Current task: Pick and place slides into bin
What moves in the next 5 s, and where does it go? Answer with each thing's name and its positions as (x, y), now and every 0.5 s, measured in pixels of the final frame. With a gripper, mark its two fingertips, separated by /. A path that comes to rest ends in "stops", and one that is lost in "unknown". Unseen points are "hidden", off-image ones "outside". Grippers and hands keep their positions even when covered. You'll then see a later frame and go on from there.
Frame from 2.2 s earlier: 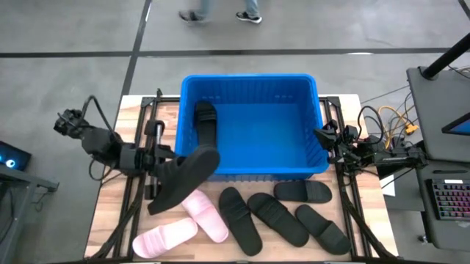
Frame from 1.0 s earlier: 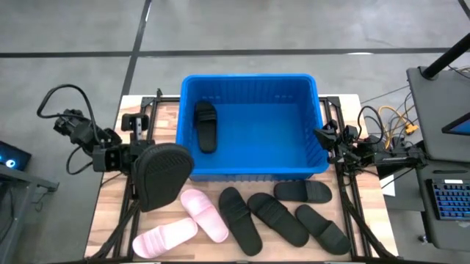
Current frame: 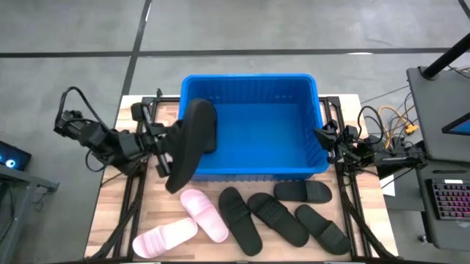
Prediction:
black slide sandal: (189, 144) (193, 122) (205, 102) (221, 95) (234, 94) (239, 98) (244, 105) (245, 116) (235, 119) (221, 122) (212, 122)
robot's left gripper: (184, 125)/(184, 125) (185, 104)/(185, 104) (193, 85)/(193, 85) (212, 75)/(212, 75) (224, 80)/(224, 80) (234, 86)/(234, 86) (242, 90)/(242, 90) (244, 104)/(244, 104) (230, 104)/(230, 104) (213, 108)/(213, 108) (207, 107)/(207, 107)

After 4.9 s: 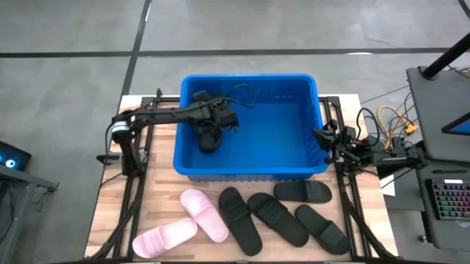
black slide sandal: (214, 122) (206, 122) (203, 122) stops
robot's left gripper: (208, 108)/(208, 108) (201, 110)/(201, 110) (199, 113)/(199, 113) (198, 108)/(198, 108) (199, 107)/(199, 107) (198, 110)/(199, 116) (196, 108)/(197, 119) (192, 109)/(193, 123) (193, 113)/(195, 129) (214, 122)/(220, 136) (250, 113)/(250, 129)

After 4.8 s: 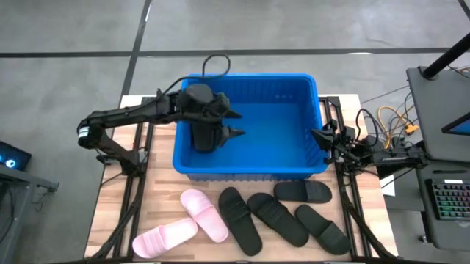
robot's left gripper: (240, 117)/(243, 131) (252, 111)/(252, 128) (252, 116)/(252, 122) (252, 119)/(252, 120) (247, 114)/(247, 115) (221, 117)/(221, 118) (206, 121)/(206, 121) (204, 124)/(204, 124) (206, 124)/(206, 125) (208, 125)/(208, 126) (214, 127)/(214, 128)
robot's right gripper: (311, 130)/(311, 130) (311, 130)/(311, 130) (325, 131)/(325, 131) (338, 131)/(335, 125) (338, 142)/(331, 131) (309, 146)/(303, 136) (285, 164)/(279, 154) (272, 191)/(265, 180) (260, 214)/(255, 203) (257, 223)/(253, 213) (250, 224)/(247, 215)

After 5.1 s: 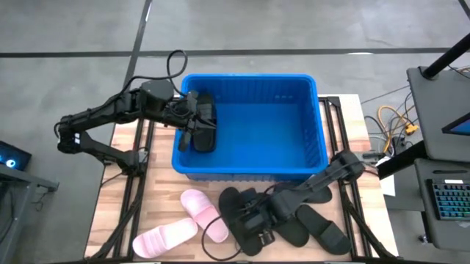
black slide sandal: (240, 221) (240, 221) (240, 221) (240, 221) (241, 223) (241, 226) (248, 226) (248, 233) (252, 240) (268, 243) (274, 229)
robot's left gripper: (215, 127)/(214, 128) (215, 128)/(215, 128) (217, 128)/(217, 129) (216, 128)/(216, 129) (217, 128)/(216, 129) (216, 128)/(216, 128) (203, 123)/(203, 123) (193, 120)/(193, 121) (190, 120)/(189, 121) (197, 122)/(196, 123) (200, 123)/(200, 124)
robot's right gripper: (249, 225)/(246, 216) (237, 219)/(234, 211) (238, 222)/(235, 214) (236, 215)/(234, 209) (235, 212)/(235, 211) (234, 207)/(234, 207) (243, 201)/(243, 201) (232, 210)/(232, 210) (243, 216)/(243, 215) (266, 222)/(266, 222) (271, 225)/(271, 224)

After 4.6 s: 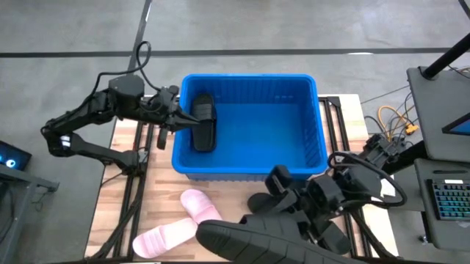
black slide sandal: (272, 244) (274, 225) (277, 206) (264, 170) (246, 131) (243, 120) (244, 114) (240, 112) (236, 113) (234, 118) (233, 119)
robot's left gripper: (198, 123)/(198, 123) (200, 123)/(200, 124) (195, 116)/(195, 116) (198, 114)/(198, 115) (198, 112)/(198, 113) (194, 104)/(194, 104) (194, 102)/(194, 103) (193, 98)/(193, 99) (191, 91)/(191, 91) (196, 91)/(197, 92) (198, 91)/(198, 92)
robot's right gripper: (267, 222)/(266, 222) (272, 224)/(271, 224) (265, 177)/(265, 176) (253, 128)/(254, 127) (253, 109)/(253, 109) (250, 100)/(251, 100) (249, 95)/(249, 95) (243, 92)/(243, 91) (239, 93)/(239, 93) (235, 101)/(235, 101) (233, 104)/(233, 103)

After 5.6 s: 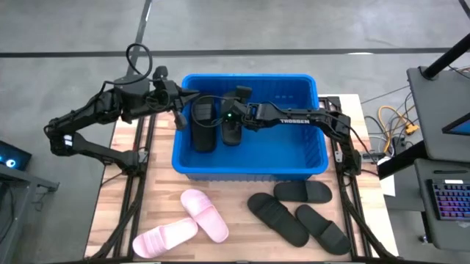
black slide sandal: (231, 119) (229, 121) (228, 121) (229, 122) (230, 123) (230, 124) (230, 127) stops
robot's right gripper: (231, 102)/(231, 102) (230, 104)/(230, 104) (230, 104)/(230, 104) (232, 106)/(232, 105) (231, 107)/(231, 107) (230, 109)/(230, 109) (229, 111)/(229, 110) (228, 109)/(228, 109) (225, 113)/(226, 111) (226, 118)/(227, 111) (223, 117)/(224, 110)

